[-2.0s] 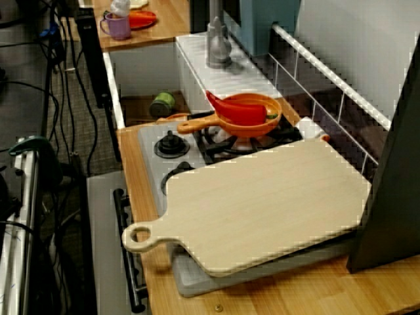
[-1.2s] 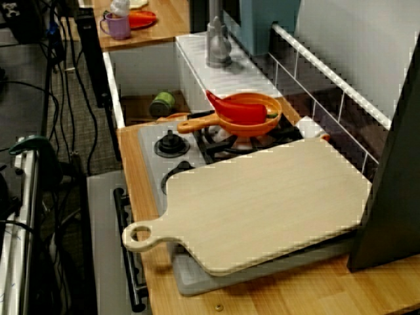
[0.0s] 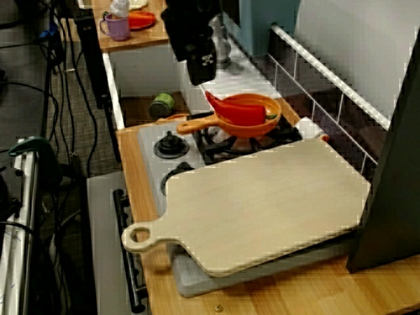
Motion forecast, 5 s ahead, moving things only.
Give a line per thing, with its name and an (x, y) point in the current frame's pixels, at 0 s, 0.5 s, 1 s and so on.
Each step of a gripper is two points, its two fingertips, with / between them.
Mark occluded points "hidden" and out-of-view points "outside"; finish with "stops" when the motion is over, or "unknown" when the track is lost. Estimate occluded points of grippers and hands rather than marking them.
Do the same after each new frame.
black robot gripper: (204, 82)/(184, 58) (211, 71)/(198, 50) (218, 73)/(211, 56) (235, 90)/(230, 70) (241, 106)/(236, 84) (241, 114)/(237, 92) (240, 112)/(235, 91) (237, 107)/(232, 86) (237, 106)/(233, 85) (243, 112)/(238, 92) (249, 119)/(242, 99)

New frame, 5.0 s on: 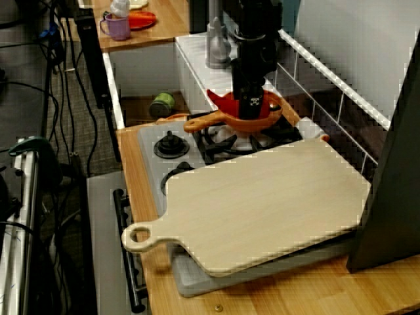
red chili pepper: (243, 108) (236, 103) (222, 96) (216, 95) (213, 98) (209, 103) (192, 126) (173, 158) (185, 169) (196, 171) (208, 172)
orange frying pan: (243, 113) (240, 113) (233, 113) stops
black robot gripper: (249, 119)/(242, 99) (241, 114)/(235, 97) (228, 107)/(223, 90) (222, 106)/(217, 90) (220, 111)/(214, 93) (217, 117)/(211, 99) (200, 143)/(194, 121) (180, 178)/(174, 153) (193, 188)/(185, 163) (205, 189)/(196, 165) (216, 191)/(207, 166)

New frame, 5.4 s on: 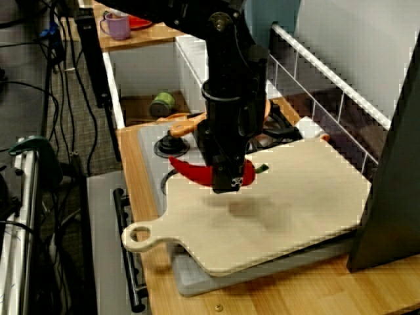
red chili pepper: (217, 173) (221, 171) (221, 179) (219, 188) stops
black robot gripper: (226, 192)/(216, 167) (230, 189)/(220, 165) (234, 190)/(219, 163) (231, 174)/(213, 146) (224, 142)/(207, 117) (215, 117)/(200, 93) (199, 114)/(185, 91) (182, 111)/(170, 89) (181, 115)/(169, 93) (183, 120)/(171, 98) (184, 125)/(173, 103)

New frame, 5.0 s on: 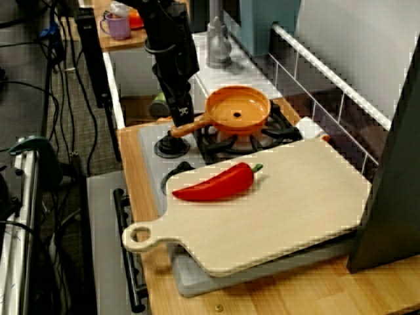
orange frying pan: (231, 112) (231, 112) (231, 112) (231, 112) (231, 112) (230, 112) (224, 111) (223, 102) (224, 99) (230, 101) (238, 105)
black robot gripper: (184, 125)/(173, 103) (190, 136)/(178, 112) (195, 142)/(182, 119) (197, 145)/(184, 121) (196, 144)/(184, 122) (190, 140)/(183, 124) (183, 137)/(178, 122) (179, 124)/(174, 108) (178, 119)/(174, 104) (187, 122)/(181, 107) (195, 125)/(190, 110)

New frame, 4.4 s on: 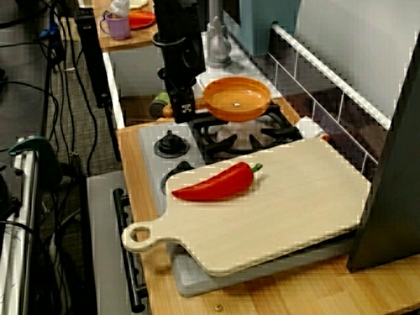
orange frying pan: (229, 100) (236, 104) (236, 108) (230, 113) (225, 118) stops
black robot gripper: (185, 121)/(180, 106) (193, 125)/(188, 109) (193, 127)/(188, 111) (187, 131)/(183, 116) (184, 137)/(176, 119) (198, 134)/(185, 113) (220, 128)/(205, 106) (242, 121)/(225, 99) (266, 113)/(250, 93) (280, 111)/(262, 91) (282, 131)/(261, 110)

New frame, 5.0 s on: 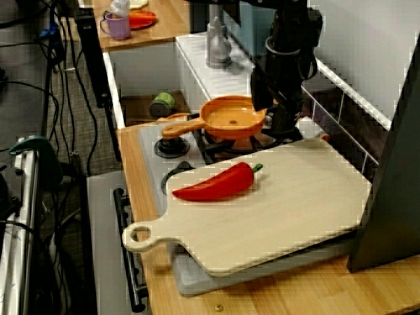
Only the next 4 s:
black robot gripper: (282, 131)/(261, 110) (284, 123)/(263, 101) (288, 115)/(266, 95) (292, 110)/(270, 90) (297, 105)/(274, 85) (299, 105)/(276, 88) (301, 109)/(278, 93) (302, 120)/(280, 103) (303, 129)/(281, 114)

